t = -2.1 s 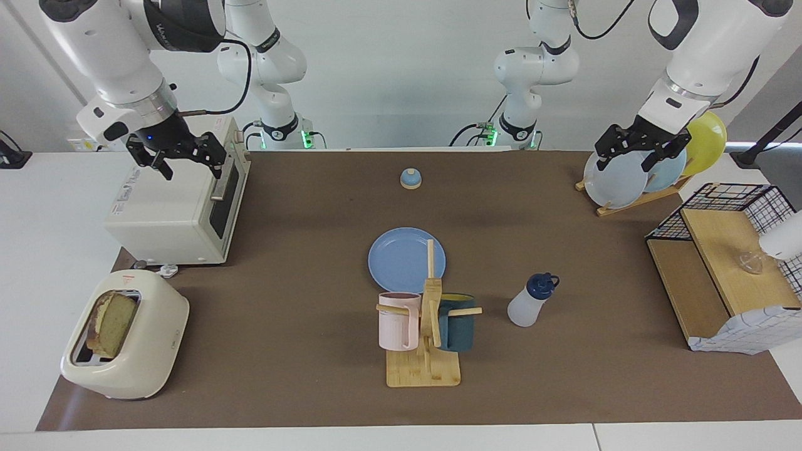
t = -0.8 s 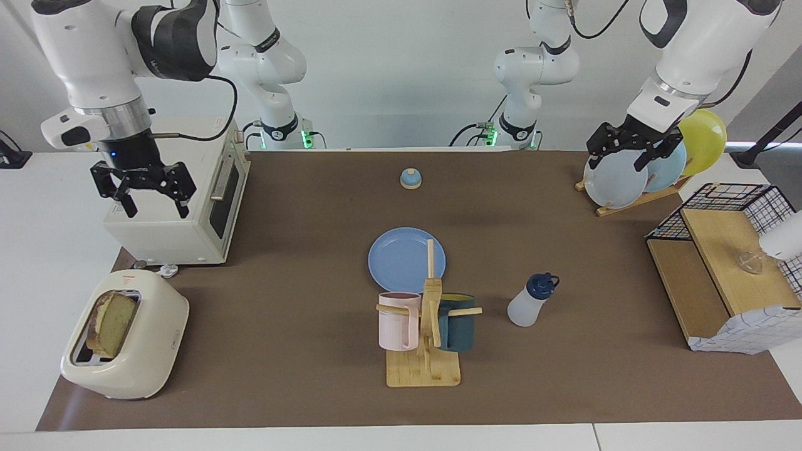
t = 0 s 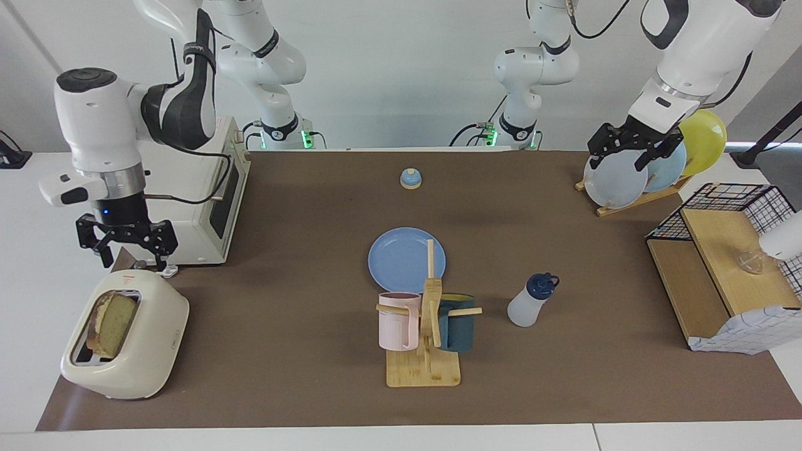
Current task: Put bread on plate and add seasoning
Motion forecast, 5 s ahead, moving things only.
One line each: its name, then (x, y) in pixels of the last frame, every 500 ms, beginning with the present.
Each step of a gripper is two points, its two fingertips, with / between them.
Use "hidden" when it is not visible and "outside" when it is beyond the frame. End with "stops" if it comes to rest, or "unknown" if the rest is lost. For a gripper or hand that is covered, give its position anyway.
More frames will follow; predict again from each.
slice of bread: (112, 324) (112, 324) (112, 324) (112, 324) (111, 325) (110, 325) (112, 319) (179, 281) (276, 257) (375, 240) (413, 247)
robot's left gripper: (593, 170)/(635, 171) (565, 191)/(605, 192) (530, 204)/(569, 206) (516, 221)/(551, 223) (506, 240)/(540, 243) (496, 249)/(529, 253) (494, 254)/(528, 259) (497, 266)/(531, 270) (505, 275)/(540, 278) (515, 289)/(552, 290) (517, 293)/(554, 293)
robot's right gripper: (105, 273)/(155, 277) (89, 286)/(139, 288) (87, 296)/(135, 298) (89, 299)/(129, 301) (94, 302)/(120, 303) (105, 304)/(111, 304) (103, 296)/(107, 296) (160, 255)/(165, 254) (277, 224)/(280, 223) (370, 216)/(373, 215) (414, 225)/(417, 224)

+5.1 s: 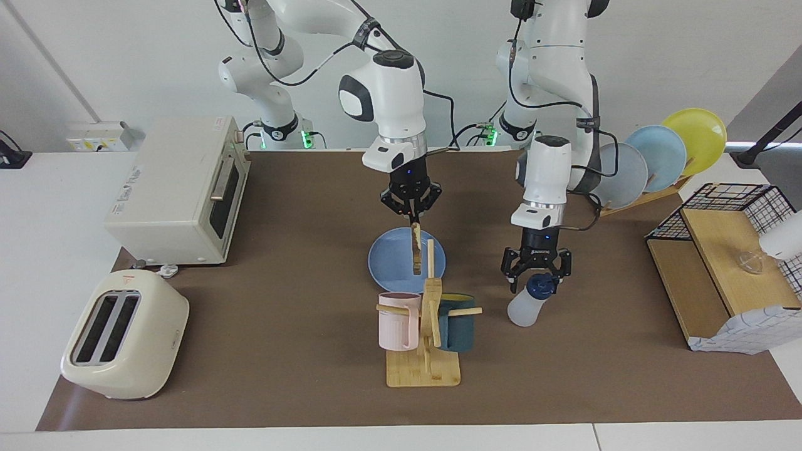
slice of bread: (416, 248) (422, 248) (412, 251) (401, 253) (391, 258) stops
seasoning bottle with blue cap: (530, 301) (530, 301) (532, 302) (533, 302) (534, 303) (536, 305) (543, 306) (547, 300) (550, 283) (563, 261) (572, 233)
robot's left gripper: (516, 293)/(553, 293) (513, 302)/(548, 301) (514, 309)/(550, 307) (517, 312)/(552, 309) (523, 315)/(548, 314) (528, 317)/(543, 316) (537, 320)/(552, 318) (539, 315)/(555, 314) (541, 296)/(557, 296) (549, 272)/(568, 274) (558, 245)/(577, 250)
robot's right gripper: (414, 226)/(417, 226) (420, 227)/(423, 227) (401, 232)/(404, 232) (382, 239)/(385, 239) (372, 245)/(374, 245) (371, 244)/(374, 244) (373, 245)/(376, 245) (371, 245)/(373, 245) (371, 245)/(374, 245) (372, 246)/(375, 246) (366, 243)/(389, 242)

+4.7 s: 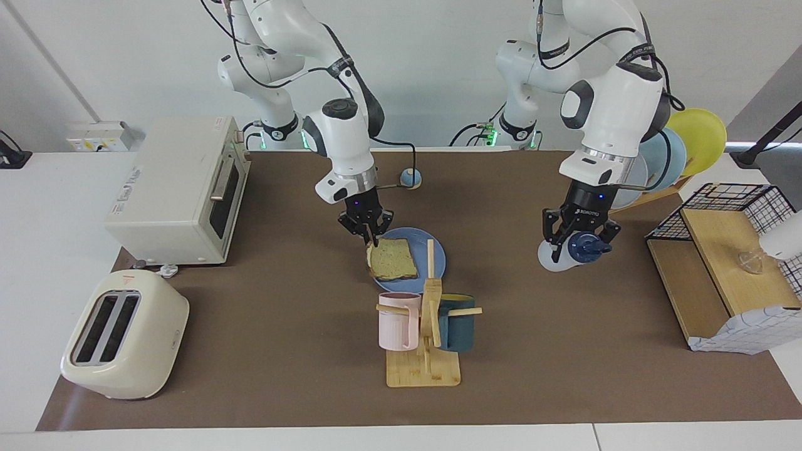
seasoning bottle with blue cap: (570, 252) (573, 220) (569, 197) (552, 184) (534, 174) (522, 169) (515, 164) (509, 161) stops
robot's left gripper: (557, 262)/(576, 265) (562, 230)/(581, 236) (557, 202)/(573, 211) (543, 187)/(556, 199) (521, 176)/(530, 189) (515, 171)/(521, 184) (507, 165)/(512, 179) (501, 161)/(505, 174) stops
robot's right gripper: (370, 246)/(376, 246) (365, 239)/(398, 238) (367, 235)/(402, 233) (375, 216)/(412, 216) (378, 189)/(416, 186) (392, 149)/(432, 137) (442, 128)/(482, 110) (456, 141)/(486, 128) (463, 142)/(485, 133) stops

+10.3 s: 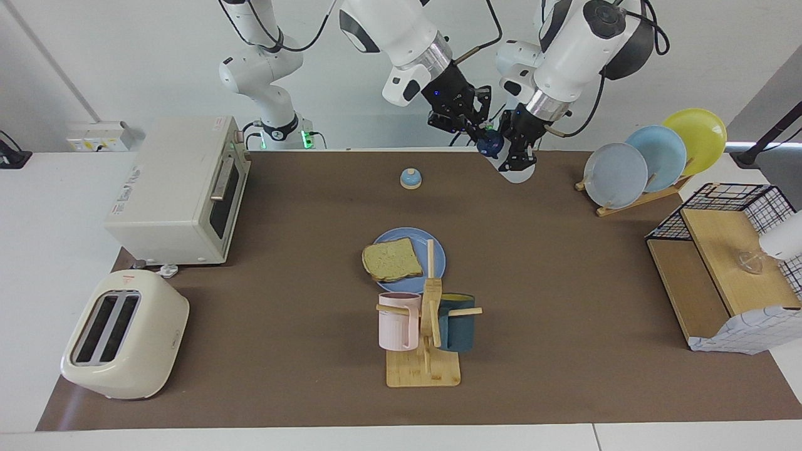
robot's right gripper: (478, 139)/(484, 137) (474, 140)/(489, 135) (478, 139)/(484, 137) (478, 140)/(484, 138) (476, 143)/(482, 142) (475, 147)/(481, 144) (481, 146)/(487, 145) (489, 147)/(494, 147) (493, 148)/(497, 148) stops

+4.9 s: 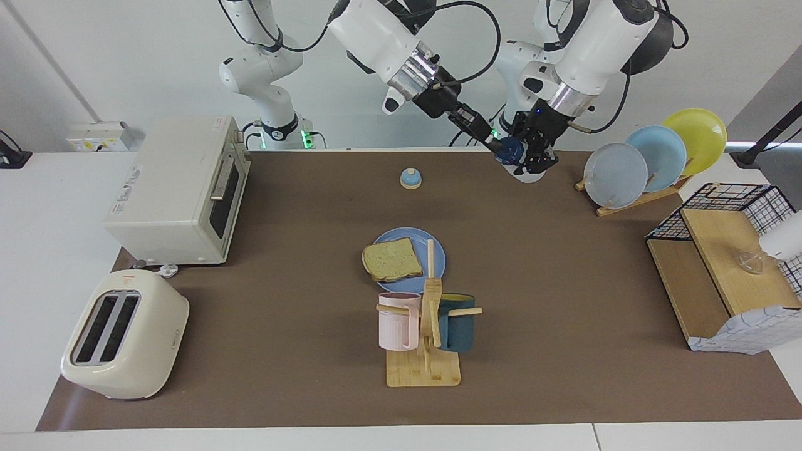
seasoning bottle with blue cap: (520, 159) (509, 155) (505, 157) (511, 159) (517, 167) (513, 179) (495, 193) (476, 201) (461, 204) (464, 206) (466, 197)
robot's left gripper: (511, 162)/(518, 175) (497, 157)/(503, 171) (497, 158)/(502, 171) (503, 162)/(509, 175) (513, 170)/(520, 182) (512, 183)/(520, 194) (491, 198)/(498, 209) (470, 208)/(476, 218) (465, 210)/(469, 219) (468, 213)/(471, 222) (473, 204)/(474, 212)
robot's right gripper: (498, 149)/(500, 150) (498, 153)/(500, 155) (470, 156)/(492, 158) (373, 194)/(408, 191) (277, 204)/(319, 202) (222, 175)/(266, 176) (203, 170)/(248, 170) (192, 169)/(237, 170) (189, 170)/(235, 171) (185, 171)/(231, 171) (178, 170)/(224, 171)

